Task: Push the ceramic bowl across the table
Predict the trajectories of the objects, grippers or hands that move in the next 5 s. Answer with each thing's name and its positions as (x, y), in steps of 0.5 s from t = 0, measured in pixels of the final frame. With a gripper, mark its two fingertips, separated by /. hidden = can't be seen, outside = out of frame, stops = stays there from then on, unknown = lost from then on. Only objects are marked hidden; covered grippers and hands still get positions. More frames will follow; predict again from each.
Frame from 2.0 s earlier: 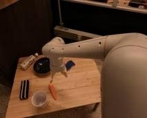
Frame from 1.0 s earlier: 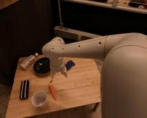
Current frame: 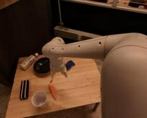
robot's right gripper: (52, 76)/(67, 75) (52, 76)/(67, 75) (52, 76)/(67, 75) (52, 76)/(67, 75) (52, 76)/(67, 75) (52, 76)/(67, 75) (52, 76)/(67, 75) (52, 76)/(66, 75) (50, 66)/(63, 65) (52, 56)/(63, 55) (52, 55)/(63, 54)

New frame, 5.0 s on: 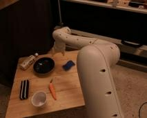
black ceramic bowl: (44, 66) (44, 66) (44, 66) (44, 66) (44, 66) (44, 66) (44, 66) (45, 67) (46, 70) (49, 71) (49, 71)
robot's right gripper: (52, 55)/(63, 54) (50, 55)/(61, 53) (44, 54)/(54, 51) (44, 56)/(49, 54) (45, 60)/(46, 60) (45, 65)/(46, 64) (45, 69)/(46, 69) (47, 72)/(47, 72) (51, 74)/(52, 73) (61, 79)/(61, 78) (63, 77)/(64, 77)

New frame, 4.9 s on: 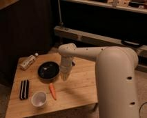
black ceramic bowl: (49, 71) (49, 71) (49, 71) (49, 71) (49, 71) (49, 71) (49, 73) (49, 74) (50, 75) (50, 76) (56, 80)
orange carrot: (53, 90) (53, 90) (53, 90) (53, 90) (53, 90) (53, 90) (53, 91) (53, 92) (53, 93) (53, 94) (54, 97)
robot's right gripper: (64, 78)/(64, 78) (56, 70)/(57, 70) (50, 66)/(51, 66) (51, 70)/(52, 70) (49, 75)/(50, 75) (47, 76)/(48, 76) (51, 79)/(52, 79) (53, 80)/(54, 80) (53, 80)/(53, 79) (56, 81)/(57, 81) (62, 85)/(63, 84)

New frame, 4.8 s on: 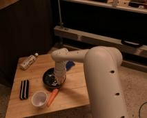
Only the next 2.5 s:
black ceramic bowl: (54, 79) (58, 81) (62, 84) (65, 86) (68, 89) (70, 91)
orange carrot: (53, 96) (55, 99) (56, 101) (57, 102) (57, 104) (57, 105)
robot's right gripper: (60, 83)/(60, 83) (65, 87)/(66, 86) (66, 89)/(67, 89) (71, 93)/(72, 92) (74, 97)/(75, 96) (75, 99)/(76, 98)

